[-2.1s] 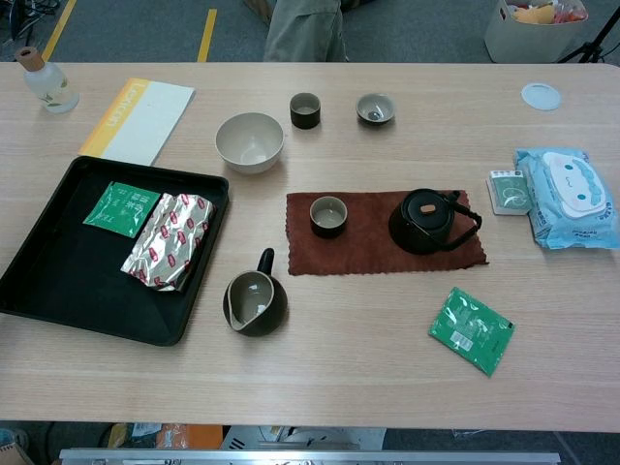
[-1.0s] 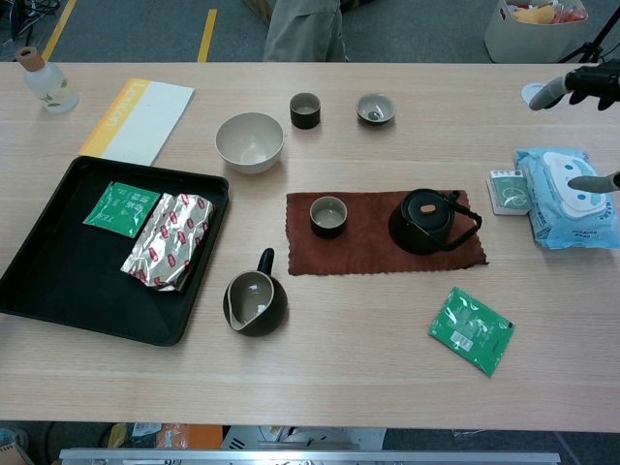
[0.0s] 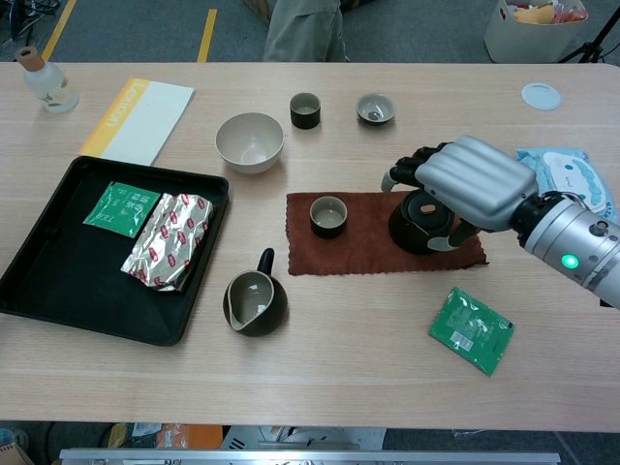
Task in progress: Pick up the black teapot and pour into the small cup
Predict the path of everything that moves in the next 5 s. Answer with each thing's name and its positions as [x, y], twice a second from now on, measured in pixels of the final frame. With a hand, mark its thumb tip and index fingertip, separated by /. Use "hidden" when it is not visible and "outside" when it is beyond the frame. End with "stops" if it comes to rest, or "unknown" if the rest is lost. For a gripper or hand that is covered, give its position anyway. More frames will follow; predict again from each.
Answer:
black teapot: [426, 222] [426, 222] [433, 219] [435, 208] [437, 206] [437, 206] [437, 206] [437, 206] [435, 206] [423, 207] [422, 206]
five-fingered robot hand: [429, 244]/[385, 188] [427, 252]/[388, 200] [456, 248]/[418, 195] [461, 224]/[427, 176] [465, 230]/[418, 162] [457, 206]/[423, 126] [428, 184]/[424, 139] [435, 187]/[440, 154] [428, 201]/[434, 169] [398, 206]/[403, 174] [398, 204]/[402, 171]

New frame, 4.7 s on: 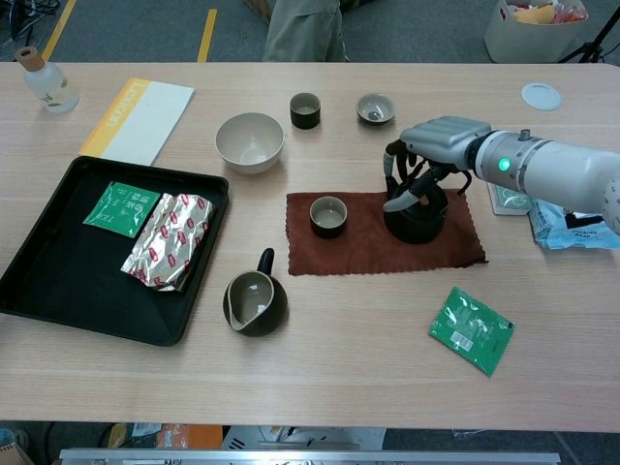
black teapot: [418, 207] [425, 206] [418, 208] [407, 212] [399, 213] stops
five-fingered robot hand: [385, 207]/[388, 174] [406, 202]/[410, 170] [391, 202]/[394, 169] [365, 202]/[368, 167] [362, 196]/[366, 159] [394, 188]/[398, 152] [393, 195]/[397, 162] [395, 197]/[398, 170] [402, 201]/[404, 179] [401, 197]/[403, 183] [399, 192]/[401, 184]

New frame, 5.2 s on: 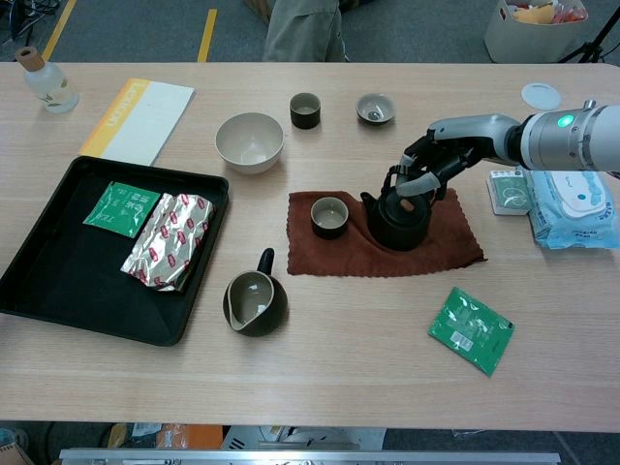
black teapot: [399, 213] [399, 213] [398, 210] [401, 211] [419, 208] [420, 226] [421, 231] [426, 221] [425, 208] [424, 191] [428, 180]
five-fingered robot hand: [397, 191]/[400, 184] [396, 189]/[400, 181] [400, 174]/[405, 182] [401, 164]/[410, 175] [408, 171]/[418, 176] [408, 199]/[417, 196] [408, 204]/[417, 200] [405, 180]/[425, 188] [405, 169]/[432, 173] [410, 143]/[436, 152] [411, 137]/[438, 134]

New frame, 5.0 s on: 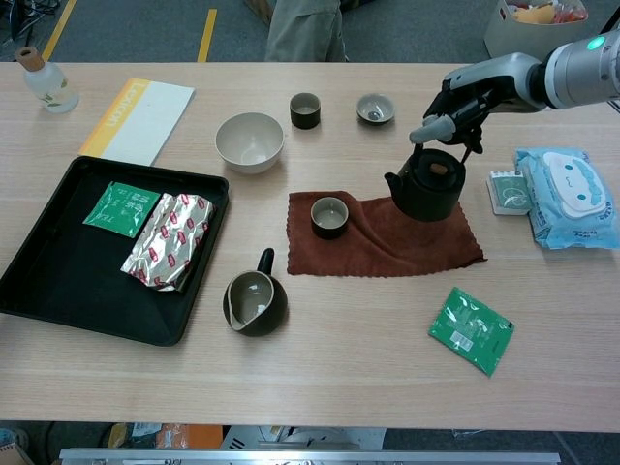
black teapot: [428, 181] [433, 168] [436, 159] [442, 158] [453, 165] [447, 158] [448, 165] [448, 162] [450, 162] [455, 147] [451, 133]
five-fingered robot hand: [411, 138]/[439, 135] [420, 131]/[432, 121] [426, 120]/[437, 113] [434, 119]/[444, 113] [438, 135]/[455, 119] [441, 114]/[454, 113] [428, 117]/[457, 113] [432, 89]/[454, 109] [435, 94]/[454, 108] [435, 84]/[457, 95] [425, 76]/[450, 83]

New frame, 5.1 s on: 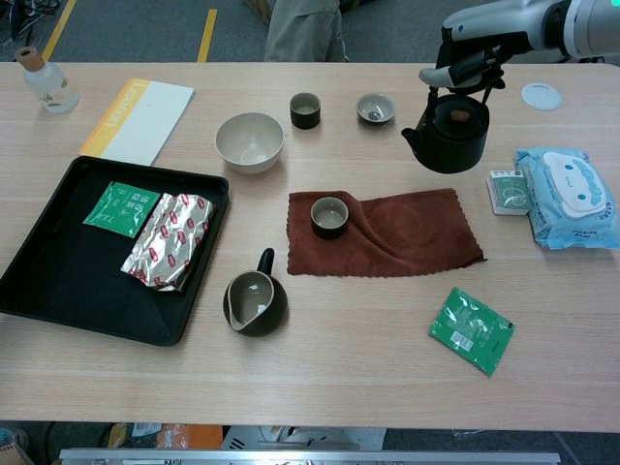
black teapot: [448, 130] [424, 136] [389, 145] [381, 157] [377, 164] [376, 167] [378, 166] [375, 167] [376, 170] [398, 179] [410, 201]
five-fingered robot hand: [420, 75]/[447, 80] [389, 95]/[414, 100] [346, 115]/[370, 124] [332, 139]/[356, 147] [327, 155]/[351, 164] [325, 163]/[349, 171] [325, 164]/[349, 172] [324, 160]/[349, 169] [335, 145]/[359, 155] [376, 135]/[400, 147] [403, 157]/[425, 167]

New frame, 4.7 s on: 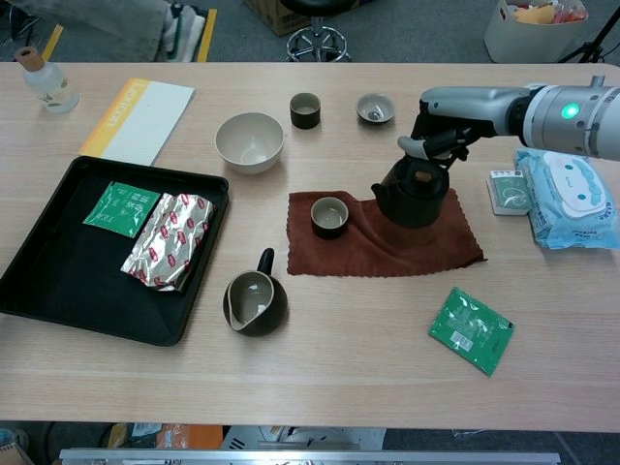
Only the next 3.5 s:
black teapot: [413, 189] [408, 208] [405, 211] [408, 214] stops
five-fingered robot hand: [399, 141]/[422, 152] [406, 168]/[426, 177] [411, 176]/[412, 185] [415, 172]/[398, 162] [430, 153]/[398, 120] [526, 100]/[495, 62] [618, 79]/[588, 40] outside

